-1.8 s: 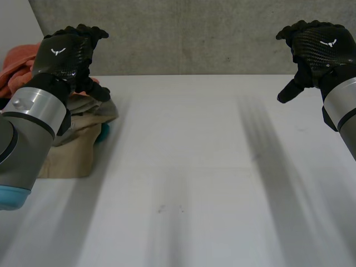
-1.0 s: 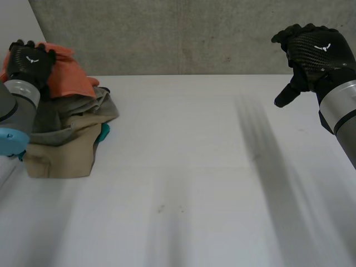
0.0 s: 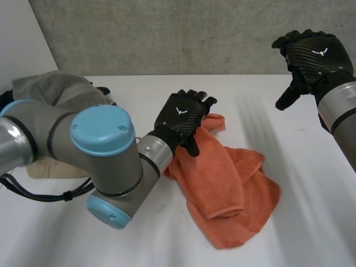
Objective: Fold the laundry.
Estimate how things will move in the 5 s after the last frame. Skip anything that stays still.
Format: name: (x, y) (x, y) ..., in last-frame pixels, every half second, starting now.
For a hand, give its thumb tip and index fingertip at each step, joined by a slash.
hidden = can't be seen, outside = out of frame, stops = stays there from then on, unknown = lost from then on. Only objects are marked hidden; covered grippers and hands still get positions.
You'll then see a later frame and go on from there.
orange towel: (221, 179) (220, 179) (221, 180) (215, 178) (200, 168) (194, 158) (202, 157) (207, 157) (208, 158) (208, 156) (207, 154)
left robot hand: (195, 154)/(214, 101) (175, 170)/(207, 125) (182, 163)/(203, 129) (168, 140)/(182, 113) (138, 97)/(146, 68) (133, 90)/(140, 56) (134, 132)/(146, 85) (136, 159)/(150, 112) (138, 160)/(152, 134) (125, 151)/(137, 133) (99, 133)/(109, 110)
right robot hand: (279, 107)/(274, 46) (282, 192)/(259, 145) (273, 194)/(254, 156) (259, 191)/(244, 156) (243, 178)/(232, 144) (243, 170)/(233, 145) (254, 178)/(241, 151) (262, 182)/(246, 155) (264, 182)/(248, 154) (265, 175)/(247, 141) (280, 178)/(260, 138)

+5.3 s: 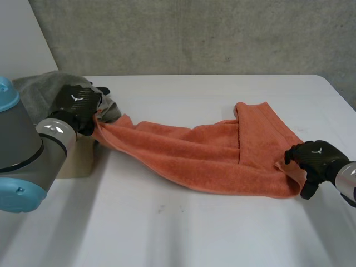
orange towel: (206, 155) (205, 155) (207, 133) (209, 109) (212, 76) (210, 100) (228, 161) (231, 154) (234, 157) stops
left robot hand: (91, 131)/(99, 108) (90, 132)/(98, 109) (72, 111)/(78, 87) (61, 90)/(65, 67) (85, 76)/(85, 55) (106, 118)/(107, 100) (93, 173)/(99, 157) (111, 135)/(114, 118) (126, 129)/(130, 110) (123, 125)/(127, 107) (121, 115)/(125, 98)
right robot hand: (305, 196)/(287, 160) (304, 189)/(279, 151) outside outside outside (316, 116)/(309, 98) (353, 173)/(343, 160) (349, 148)/(336, 120) (343, 151)/(335, 118) (335, 177)/(330, 155) (348, 147)/(341, 123)

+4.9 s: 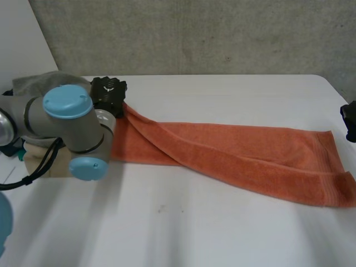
orange towel: (235, 156) (235, 157) (236, 145) (236, 143) (235, 144) (234, 144) (231, 144) (248, 146) (229, 146) (211, 146) (206, 147)
left robot hand: (121, 114)/(125, 97) (124, 120)/(128, 102) (125, 114)/(129, 97) (129, 117)/(133, 84) (129, 127)/(139, 87) (130, 118)/(141, 81) (124, 109)/(133, 66) (113, 107)/(122, 62) (104, 113)/(113, 65) (137, 118)/(150, 68) (158, 132)/(171, 84)
right robot hand: (351, 139)/(343, 114) (338, 177)/(330, 157) (343, 143)/(337, 124) (331, 129)/(329, 94) (332, 158)/(323, 121) (326, 174)/(315, 137) (324, 175)/(315, 143) outside (175, 161)/(155, 144) (224, 156)/(208, 121) (254, 152)/(241, 116)

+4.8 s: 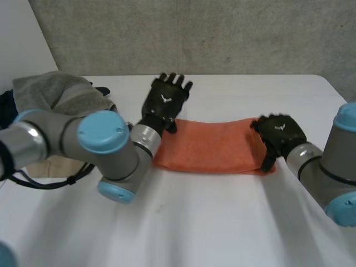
orange towel: (210, 146) (200, 147) (192, 146) (191, 147) (189, 148) (187, 149) (239, 134) (290, 119) (331, 108) (333, 112) (333, 112)
left robot hand: (174, 131)/(190, 84) (134, 135)/(143, 85) (138, 121)/(145, 69) (163, 156)/(174, 113) (174, 152)/(194, 106) (181, 137)/(211, 87) (182, 136)/(212, 86) (183, 135)/(213, 85) (183, 134)/(214, 85) (148, 112)/(168, 61) (86, 86)/(90, 44)
right robot hand: (265, 169)/(254, 125) (236, 128)/(222, 103) (206, 129)/(196, 78) (210, 154)/(202, 113) (215, 165)/(209, 126) (221, 172)/(216, 133) (265, 150)/(265, 116) (309, 128)/(314, 98) (344, 110)/(353, 83) outside (262, 147)/(245, 100)

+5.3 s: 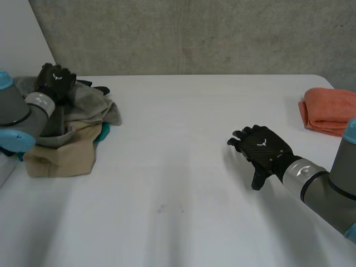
grey towel: (65, 109) (130, 133) (196, 156) (224, 166) (204, 116) (177, 111) (159, 152) (159, 160) stops
left robot hand: (70, 101)/(74, 78) (101, 141)/(108, 109) (133, 181)/(143, 140) (161, 182)/(168, 151) (157, 90)/(160, 65) (134, 65)/(136, 33) (121, 119)/(126, 80) (144, 179)/(153, 138) (138, 189)/(146, 156) (128, 190)/(135, 157) (133, 197)/(140, 159)
right robot hand: (256, 187)/(230, 142) (262, 190)/(236, 145) (268, 192)/(241, 147) (247, 172)/(231, 140) (237, 111)/(227, 86) (217, 120)/(202, 82) (196, 179)/(174, 128) (234, 195)/(214, 154) (223, 187)/(205, 157) (222, 170)/(206, 142) (224, 188)/(204, 155)

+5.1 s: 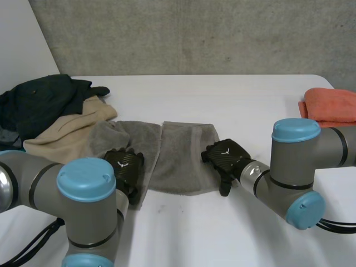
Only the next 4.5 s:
grey towel: (157, 160) (155, 159) (153, 156) (165, 151) (181, 146) (186, 99) (194, 43) (221, 147) (211, 137) (197, 125)
left robot hand: (134, 199)/(141, 159) (134, 200)/(142, 161) (141, 206)/(149, 161) (112, 171)/(120, 134) (75, 125)/(82, 100) (106, 49)/(108, 25) (104, 46)/(107, 24) (128, 101)/(134, 75) (136, 46)/(146, 23) (129, 12)/(139, 0)
right robot hand: (224, 193)/(204, 159) (220, 177)/(205, 146) (228, 160)/(217, 136) (274, 154)/(256, 130) (327, 150)/(300, 126) (305, 55)/(294, 31) (292, 91)/(275, 64) (291, 213)/(261, 187) (279, 140)/(257, 101) (265, 111)/(258, 93)

